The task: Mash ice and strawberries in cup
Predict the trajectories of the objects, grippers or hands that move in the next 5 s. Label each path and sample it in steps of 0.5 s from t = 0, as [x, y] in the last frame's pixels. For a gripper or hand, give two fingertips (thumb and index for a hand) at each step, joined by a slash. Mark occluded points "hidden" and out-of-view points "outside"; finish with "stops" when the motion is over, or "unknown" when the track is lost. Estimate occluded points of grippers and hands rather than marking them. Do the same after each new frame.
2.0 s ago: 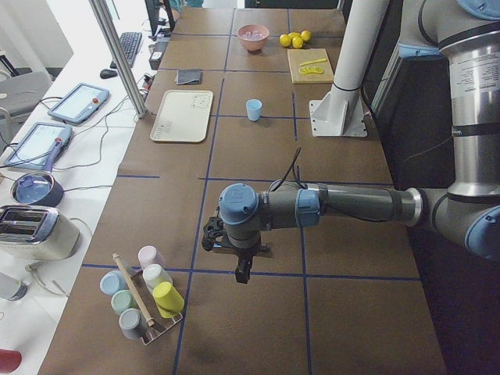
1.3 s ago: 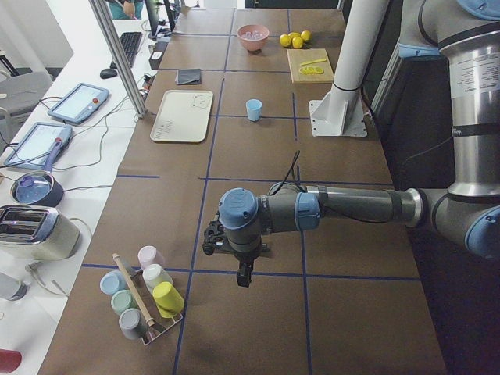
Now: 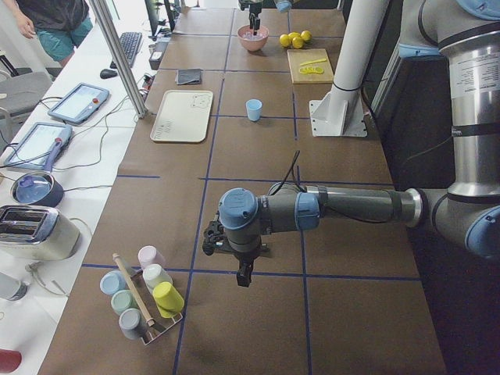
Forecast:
clear ice cube: [255, 37] [255, 37] [254, 37] [249, 36] [242, 35] [237, 39] [237, 63] [243, 82] [251, 93] [253, 98] [255, 104]
hand on the left: [35, 33]/[32, 38] [101, 59]/[106, 63] [109, 65]/[115, 69] [109, 66]/[116, 70] [109, 66]/[116, 70] [109, 66]/[116, 70] [109, 66]/[116, 70] [109, 66]/[116, 70] [112, 60]/[119, 65] [120, 49]/[128, 52] [128, 37]/[136, 40]
robot's right gripper: [255, 37]/[252, 31] [256, 41]/[252, 35] [254, 41]/[252, 38] [254, 41]/[253, 39] [248, 37]/[247, 35] [235, 42]/[235, 40] [234, 67]/[234, 65] [245, 87]/[246, 85] [251, 97]/[251, 95] [253, 103]/[253, 100] [256, 106]/[257, 99]

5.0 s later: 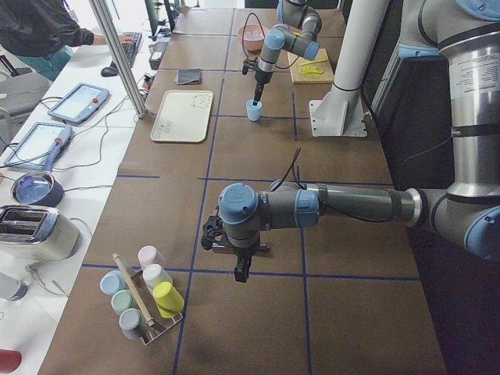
clear ice cube: [257, 34] [257, 34] [257, 34] [257, 34] [257, 34] [257, 34] [257, 34] [257, 33] [256, 30] [249, 32] [245, 46]
hand on the left: [129, 36]/[137, 39] [120, 49]/[128, 53] [111, 62]/[119, 67] [108, 58]/[115, 63] [106, 49]/[114, 53] [103, 40]/[111, 44] [99, 32]/[105, 37] [95, 24]/[100, 29] [105, 21]/[109, 25] outside outside
robot's right gripper: [256, 106]/[257, 98] [245, 96]/[246, 86] [240, 67]/[239, 58] [248, 41]/[244, 33] [258, 32]/[253, 25] [259, 35]/[254, 28] [259, 36]/[254, 30] [258, 36]/[255, 32] [256, 34]/[255, 32] [249, 28]/[248, 27] [244, 54]/[243, 52]

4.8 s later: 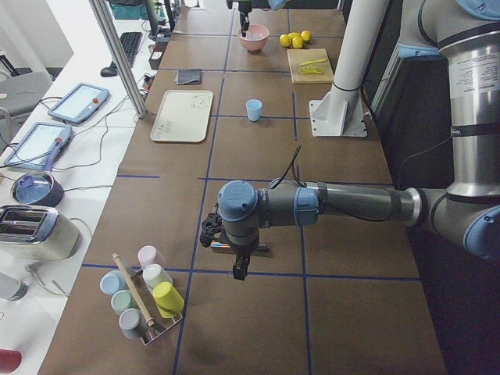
clear ice cube: [244, 35] [247, 58] [250, 80] [254, 99] [256, 102] hidden hidden hidden hidden hidden hidden
hand on the left: outside outside outside [101, 18]/[101, 24] [133, 10]/[135, 14] outside outside outside outside outside outside
robot's right gripper: [245, 38]/[244, 36] [245, 68]/[245, 65] [251, 90]/[251, 87] [256, 102]/[256, 99] [258, 104]/[258, 99] [255, 102]/[256, 91] [243, 78]/[243, 68] [244, 51]/[241, 43] [252, 35]/[248, 28] stops

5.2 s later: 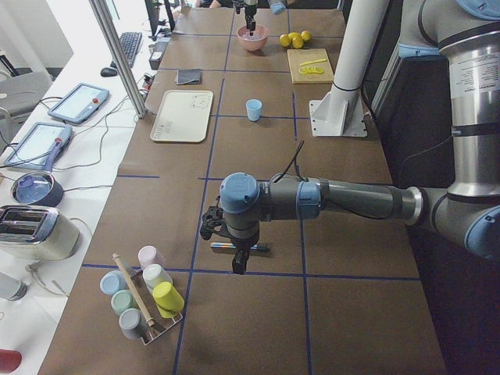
clear ice cube: [250, 35] [250, 35] [247, 34] [243, 32] [242, 40] [244, 64] [247, 89] hidden hidden hidden hidden
robot's right gripper: [251, 37]/[248, 31] [250, 38]/[247, 33] [250, 38]/[248, 35] [247, 35]/[246, 33] [240, 40]/[239, 38] [242, 73]/[241, 71] [248, 94]/[248, 92] [254, 103]/[254, 101] [257, 107]/[258, 99] [245, 97]/[246, 87] [233, 64]/[231, 55]

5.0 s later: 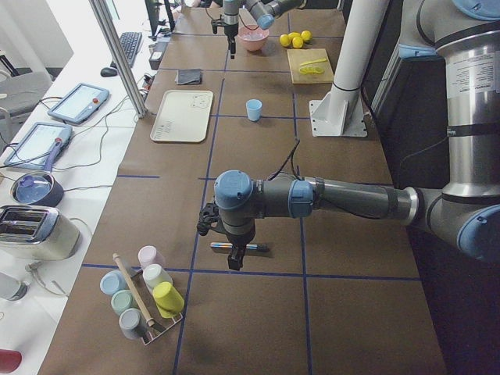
red strawberry: hidden hidden hidden [245, 210] [245, 210] [245, 210] [245, 210] [245, 210] [245, 210] [245, 209] [245, 179]
robot's left gripper: [239, 265]/[248, 238] [236, 264]/[245, 237] [217, 258]/[230, 232] [214, 244]/[226, 219] [226, 231]/[234, 208] [236, 223]/[240, 203] [243, 219]/[247, 200] [243, 220]/[247, 201] [242, 219]/[245, 205] [242, 214]/[244, 206] [237, 192]/[239, 185]
robot's right gripper: [233, 61]/[231, 52] [243, 25]/[238, 18] [256, 5]/outside [261, 2]/outside stops

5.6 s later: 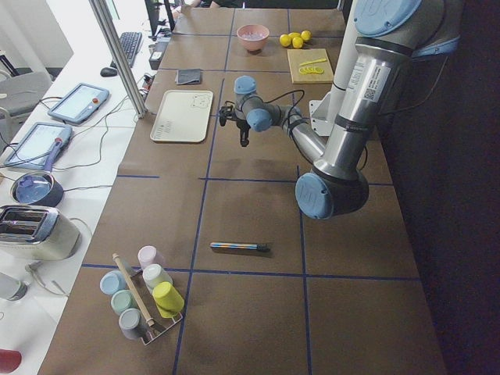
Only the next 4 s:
red strawberry: [245, 143] [250, 128] [255, 112] [259, 100] hidden hidden hidden hidden hidden
robot's left gripper: [245, 146]/[245, 140] [256, 115]/[256, 110] [258, 104]/[258, 99] [258, 100]/[257, 91] [255, 104]/[254, 91] [245, 132]/[247, 118] [232, 176]/[239, 158] [235, 216]/[243, 195] [228, 238]/[234, 217]

